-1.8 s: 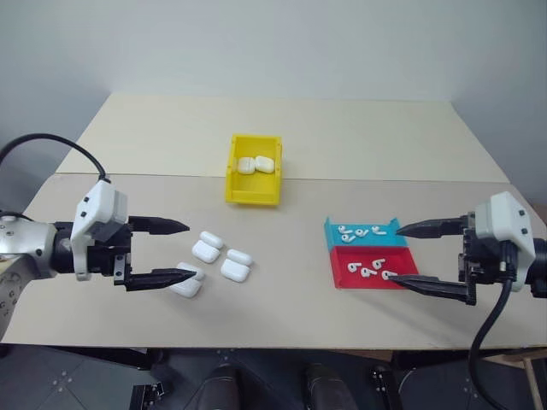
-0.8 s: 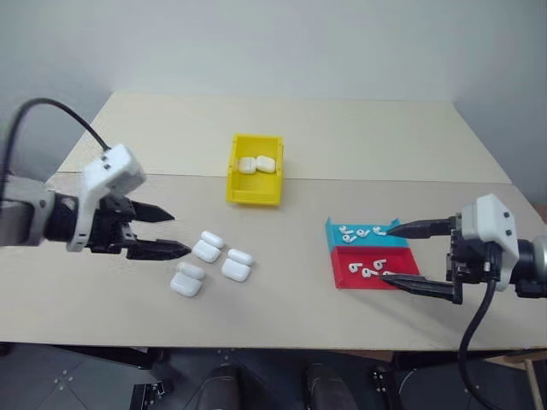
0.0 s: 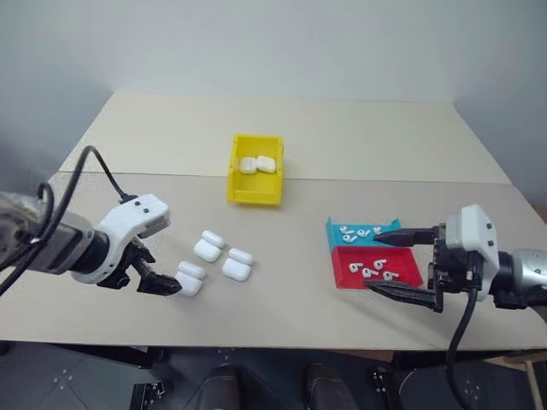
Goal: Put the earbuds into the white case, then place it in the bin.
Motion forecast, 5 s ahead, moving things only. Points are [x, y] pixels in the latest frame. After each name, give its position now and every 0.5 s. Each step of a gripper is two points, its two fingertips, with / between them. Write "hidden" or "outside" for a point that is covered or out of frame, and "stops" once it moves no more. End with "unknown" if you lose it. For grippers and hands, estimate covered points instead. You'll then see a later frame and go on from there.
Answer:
white earbud case: [186, 280] [186, 280] [186, 280] [187, 279] [191, 217] [230, 179] [286, 202] [293, 232] [297, 237] [297, 236] [299, 231]
white earbud: [368, 272] [368, 272] [368, 272] [368, 272] [368, 272] [368, 272] [368, 272] [368, 272] [368, 272] [368, 272] [366, 257]
left gripper: [157, 261]/[183, 288] [174, 267]/[197, 293] [177, 273]/[205, 290] [175, 277]/[201, 292] [184, 216]/[210, 230] [233, 173]/[251, 196] [300, 190]/[303, 232] [310, 218]/[307, 264] [314, 222]/[310, 269] [314, 221]/[311, 268] [316, 217]/[313, 262]
right gripper: [373, 238]/[363, 283] [364, 242]/[354, 287] [362, 249]/[352, 294] [361, 251]/[351, 296] [369, 232]/[358, 276] [380, 220]/[370, 261] [382, 234]/[375, 266] [368, 256]/[367, 275] [365, 261]/[364, 278] [366, 265]/[365, 278] [365, 253]/[362, 261]

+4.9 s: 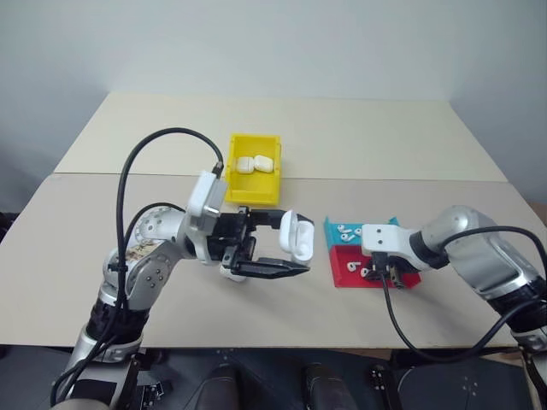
white earbud case: [297, 237] [310, 207] [321, 191] [328, 193] [331, 196] [330, 197] [328, 195] [322, 190] [315, 190] stops
white earbud: [368, 272] [360, 193] [351, 153] [341, 172] [340, 179] [339, 184] [335, 186] [328, 181] [320, 181] stops
left gripper: [314, 222]/[310, 268] [326, 194]/[323, 238] [335, 178]/[333, 221] [338, 180]/[340, 223] [340, 182]/[343, 227] [340, 183]/[342, 227] [338, 180]/[340, 224] [333, 176]/[336, 220] [326, 177]/[330, 220] [322, 176]/[327, 220] [321, 177]/[327, 222]
right gripper: [367, 268]/[365, 277] [357, 190]/[353, 199] [347, 150]/[341, 161] [337, 168]/[332, 180] [337, 174]/[331, 186] [341, 172]/[332, 194] [348, 174]/[340, 210] [351, 195]/[358, 229] [352, 213]/[361, 239] [351, 222]/[358, 241] [352, 220]/[357, 234]

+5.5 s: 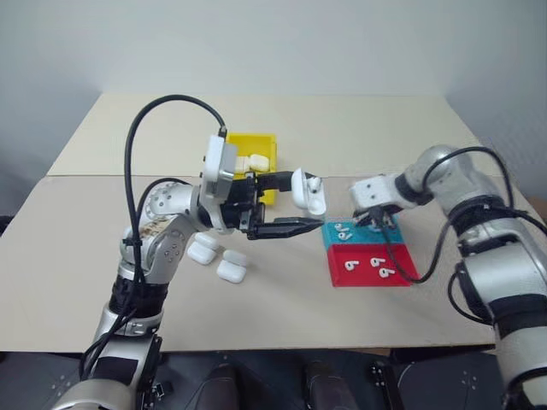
white earbud case: [309, 192] [317, 181] [329, 183] [334, 183] [334, 184] [335, 184] [336, 183] [333, 176] [330, 169] [297, 142] [270, 145]
white earbud: [315, 184] [324, 173] [335, 174] [340, 174] [340, 176] [341, 176] [344, 177] hidden hidden hidden hidden
white earbud: [357, 220] [372, 170] [360, 165] [344, 179] [341, 185] [343, 191] [345, 192] hidden hidden hidden hidden
left gripper: [319, 179]/[325, 223] [330, 169]/[333, 211] [340, 170]/[344, 212] [345, 170]/[350, 211] [344, 171]/[349, 212] [345, 172]/[350, 212] [345, 170]/[352, 209] [338, 163]/[348, 199] [330, 156]/[344, 189] [288, 132]/[312, 151] [255, 127]/[284, 134]
right gripper: [353, 215]/[356, 225] [371, 163]/[368, 172] [362, 154]/[359, 163] [346, 171]/[343, 179] [340, 176]/[336, 189] [350, 168]/[346, 186] [372, 152]/[369, 166] [378, 145]/[376, 155] [385, 138]/[383, 144] [370, 171]/[369, 174] [357, 183]/[357, 186]

